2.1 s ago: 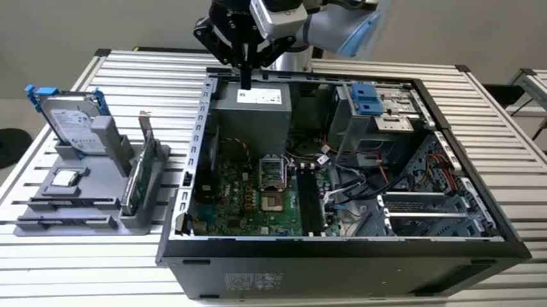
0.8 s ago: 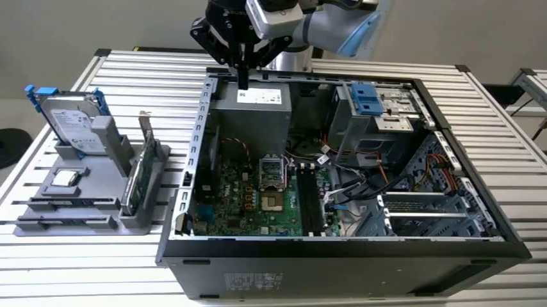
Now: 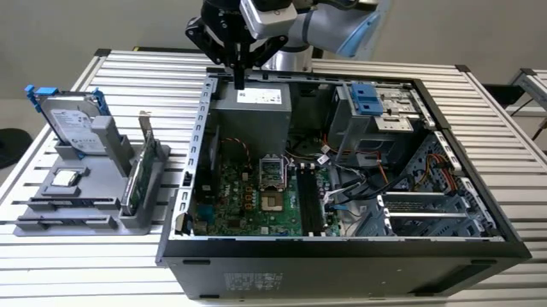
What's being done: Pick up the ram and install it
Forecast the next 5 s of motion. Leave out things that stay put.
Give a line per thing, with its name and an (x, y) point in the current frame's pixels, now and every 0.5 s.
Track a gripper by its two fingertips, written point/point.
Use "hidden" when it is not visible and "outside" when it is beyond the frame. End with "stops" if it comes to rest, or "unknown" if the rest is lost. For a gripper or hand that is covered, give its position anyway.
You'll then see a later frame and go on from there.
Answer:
gripper: (240, 86)/(240, 86) (237, 86)/(237, 86) (234, 86)/(234, 86) (230, 86)/(230, 86) (227, 86)/(227, 86) (224, 86)/(224, 86) (221, 86)/(221, 86) (219, 86)/(219, 86) (216, 86)/(216, 86) (212, 86)/(212, 86) (209, 86)/(209, 86)

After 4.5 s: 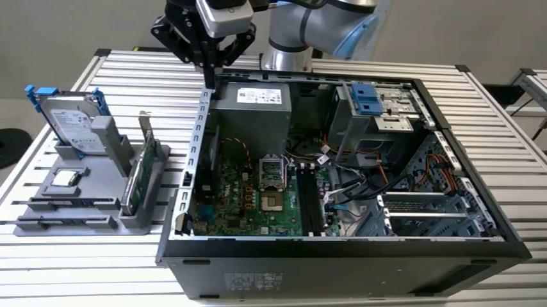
gripper: (212, 86)/(212, 86) (209, 86)/(209, 86) (206, 86)/(206, 86) (202, 86)/(202, 86) (198, 86)/(198, 86) (194, 86)/(194, 86) (191, 86)/(191, 86) (187, 86)/(187, 86) (184, 86)/(184, 86) (180, 85)/(180, 85) (177, 85)/(177, 85)

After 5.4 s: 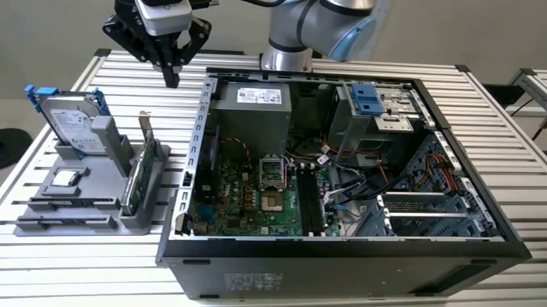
gripper: (174, 85)/(174, 85) (170, 85)/(170, 85) (167, 85)/(167, 85) (164, 85)/(164, 85) (161, 85)/(161, 85) (158, 85)/(158, 85) (154, 85)/(154, 85) (151, 85)/(151, 85) (148, 85)/(148, 85) (145, 85)/(145, 85) (142, 85)/(142, 85)

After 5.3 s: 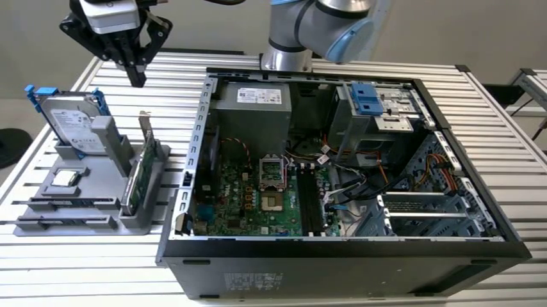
gripper: (140, 85)/(140, 85) (137, 85)/(137, 85) (134, 85)/(134, 85) (131, 85)/(131, 85) (128, 85)/(128, 85) (125, 85)/(125, 85) (122, 85)/(122, 85) (120, 85)/(120, 85) (117, 85)/(117, 85) (115, 85)/(115, 85) (112, 85)/(112, 85)

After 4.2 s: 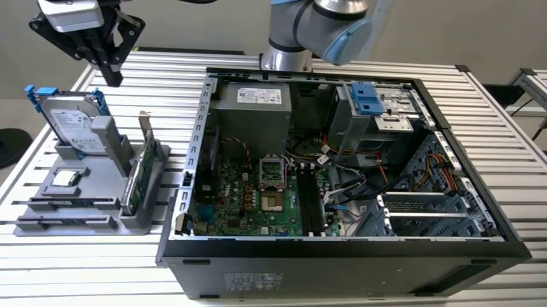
gripper: (116, 85)/(116, 85) (114, 85)/(114, 85) (111, 84)/(111, 84) (108, 84)/(108, 84) (105, 84)/(105, 84) (102, 84)/(102, 84) (97, 84)/(97, 84) (91, 84)/(91, 84) (85, 84)/(85, 84) (78, 84)/(78, 84) (72, 84)/(72, 84)

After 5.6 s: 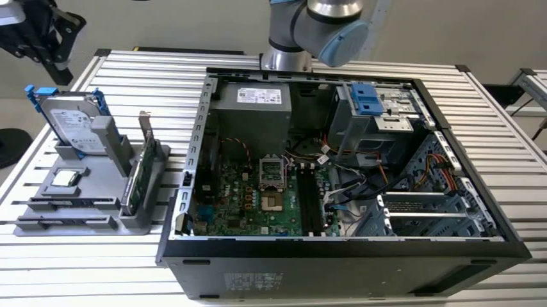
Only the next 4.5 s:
gripper: (65, 84)/(65, 84) (58, 84)/(58, 84) (53, 84)/(53, 84) (47, 84)/(47, 84) (42, 83)/(42, 83) (38, 83)/(38, 83) stops

